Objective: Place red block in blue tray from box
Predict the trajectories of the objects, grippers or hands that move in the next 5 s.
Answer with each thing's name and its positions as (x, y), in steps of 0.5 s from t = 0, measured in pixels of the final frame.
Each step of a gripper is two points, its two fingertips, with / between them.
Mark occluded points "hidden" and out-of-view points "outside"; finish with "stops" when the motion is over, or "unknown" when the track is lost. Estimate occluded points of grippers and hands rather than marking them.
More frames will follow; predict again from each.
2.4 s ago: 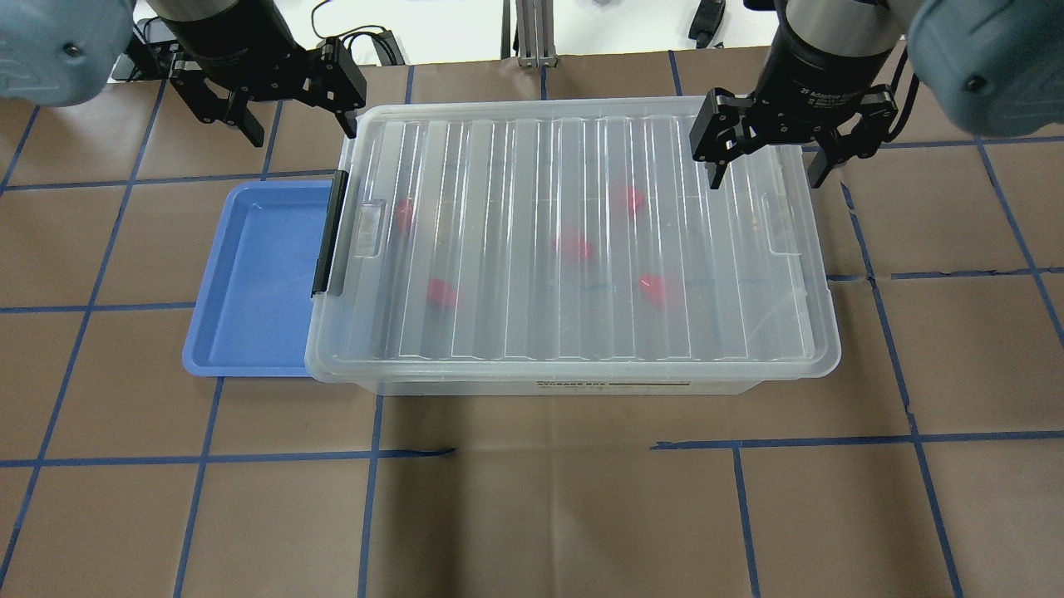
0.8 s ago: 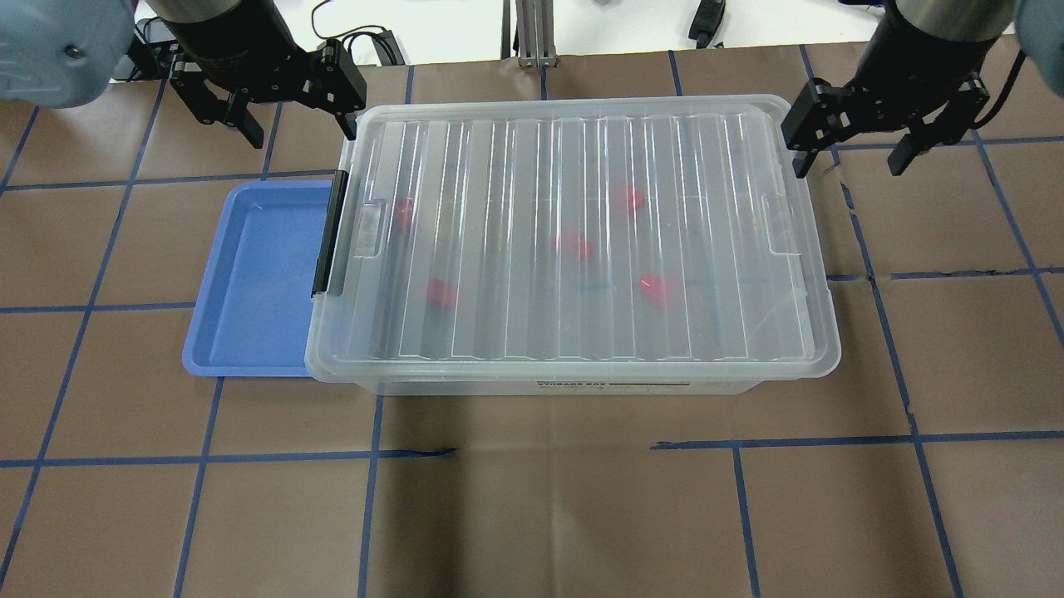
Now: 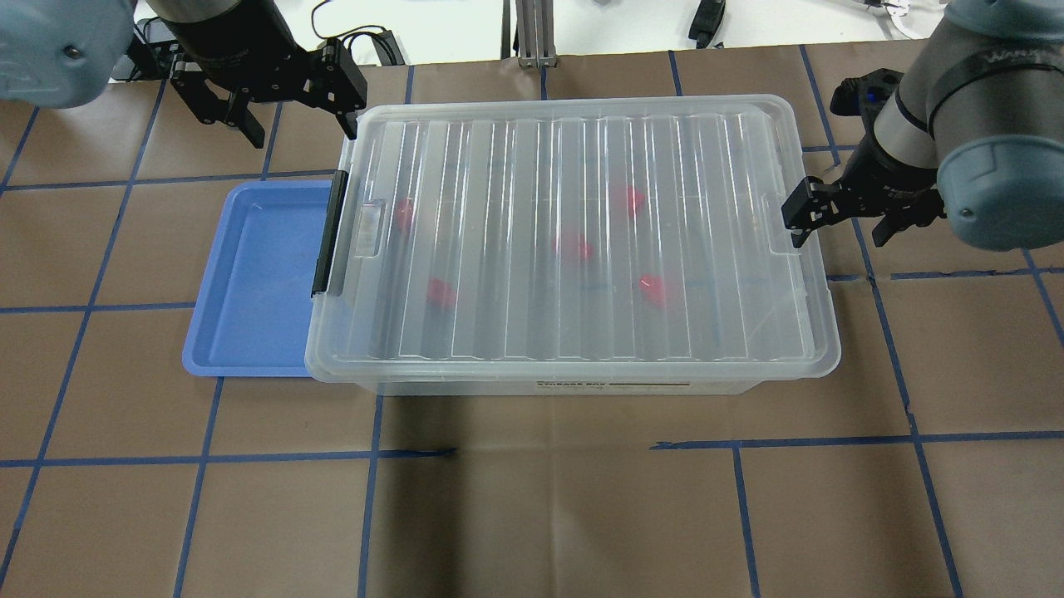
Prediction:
clear plastic box lid: (574, 236) (574, 236) (574, 236) (597, 236) (638, 234) (683, 233) (735, 234) (776, 235) (793, 236) stops
robot's left gripper: (266, 141)/(351, 133) (266, 141)/(351, 133) (266, 141)/(350, 133) (264, 141)/(349, 133) (267, 139)/(351, 135) (267, 132)/(345, 148) (282, 148)/(341, 187) (316, 160)/(341, 220) (362, 198)/(359, 261) (400, 253)/(394, 312) (429, 269)/(419, 323)
robot's right gripper: (799, 240)/(874, 240) (796, 250)/(870, 250) (803, 252)/(877, 250) (824, 253)/(898, 248) (863, 250)/(936, 244) (903, 248)/(977, 239) (960, 252)/(1035, 242) (1009, 254)/outside (1031, 254)/outside (1014, 234)/outside (933, 197)/(1025, 197)

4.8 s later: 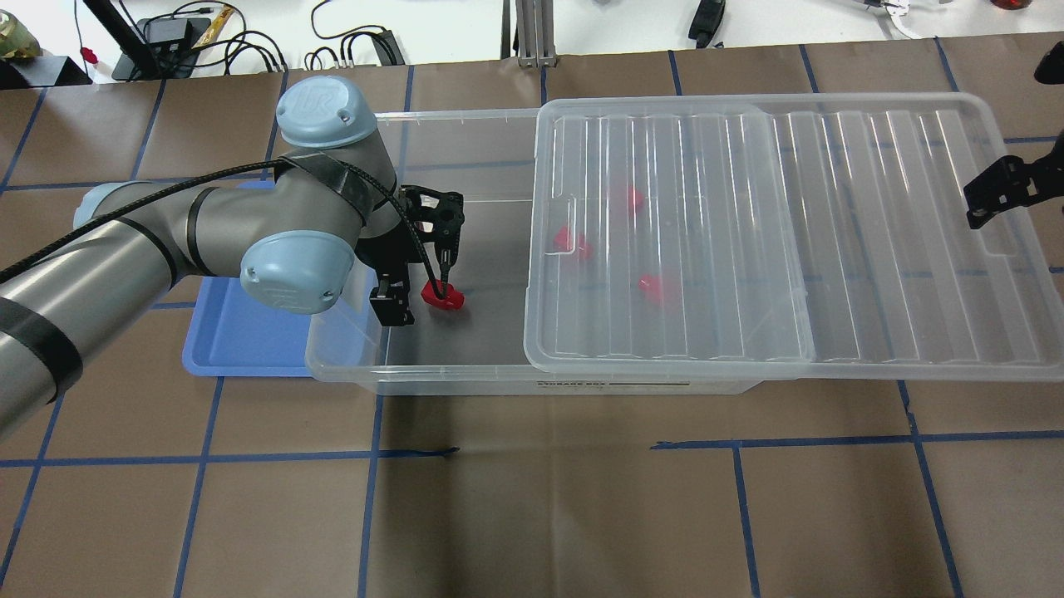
red block: (441, 294) (441, 294) (441, 294) (435, 282) (430, 269) (409, 250) (336, 221) (264, 228) (273, 266) (287, 279) (284, 280)
robot's left gripper: (415, 264)/(407, 320) (441, 272)/(429, 324) (449, 286)/(436, 335) (449, 296)/(438, 331) (445, 287)/(439, 306) (427, 242)/(421, 264) (345, 213)/(339, 237) (267, 225)/(260, 248) (282, 263)/(276, 285) (297, 274)/(292, 294) (298, 275)/(292, 295)
robot's right gripper: (977, 220)/outside (882, 170)/(977, 174) (767, 157)/(863, 163) (721, 164)/(817, 167) (714, 168)/(809, 169) (715, 167)/(809, 168) (743, 158)/(837, 159) (914, 148)/(1007, 147) outside outside outside

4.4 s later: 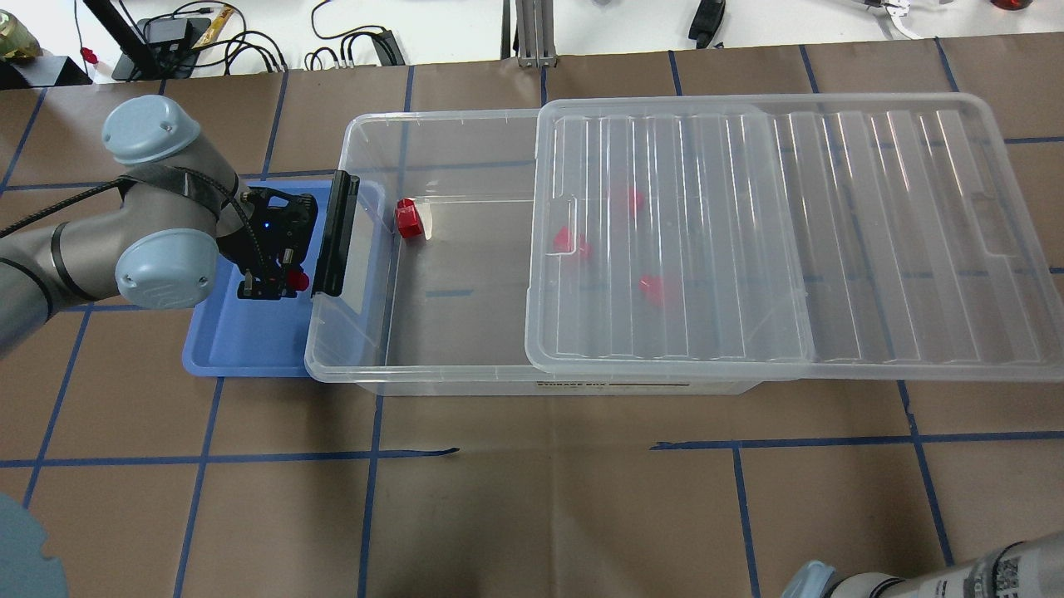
clear plastic box lid: (793, 236) (793, 236) (793, 236) (770, 235) (747, 234) (716, 234) (685, 233) (649, 233) (614, 234) (588, 235) (573, 236)
robot's left gripper: (296, 274)/(291, 294) (297, 274)/(292, 294) (292, 276)/(287, 296) (282, 281)/(278, 301) (285, 275)/(278, 307) (274, 246)/(264, 299) (253, 216)/(245, 272) (273, 181)/(273, 241) (311, 183)/(336, 240) (298, 180)/(354, 221) (290, 171)/(368, 184)
robot's right gripper: outside outside (1050, 251)/outside (1025, 255)/outside (994, 251)/outside (964, 253)/(1040, 258) (932, 250)/(1007, 256) (897, 244)/(972, 251) (861, 244)/(935, 251) (841, 247)/(913, 255) (821, 243)/(893, 249)

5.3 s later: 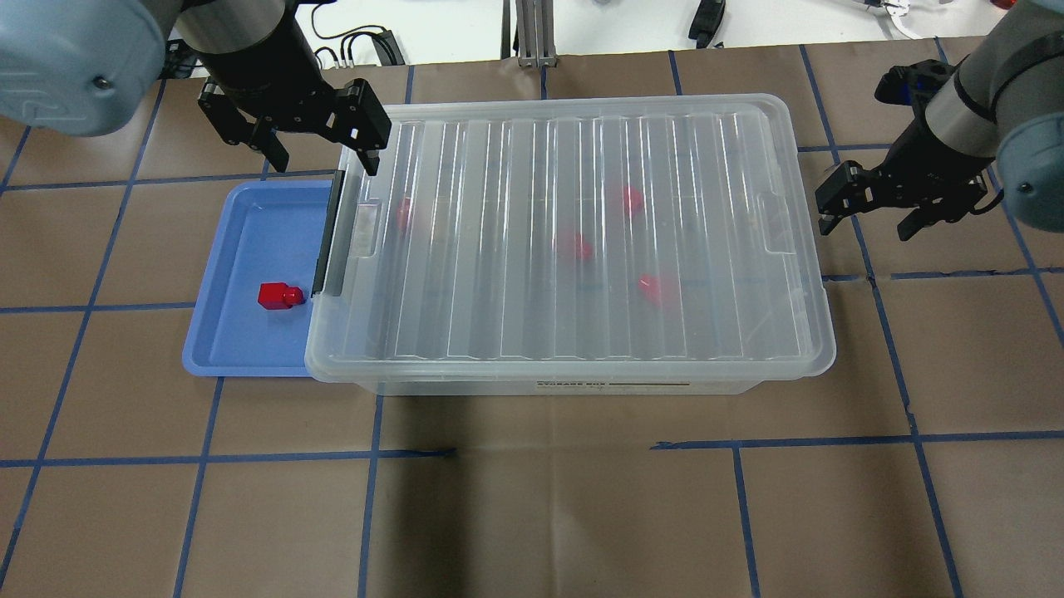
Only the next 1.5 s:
robot's right gripper: (825, 228)/(898, 233) (826, 183)/(907, 186) (757, 155)/(849, 162) (728, 164)/(822, 168)

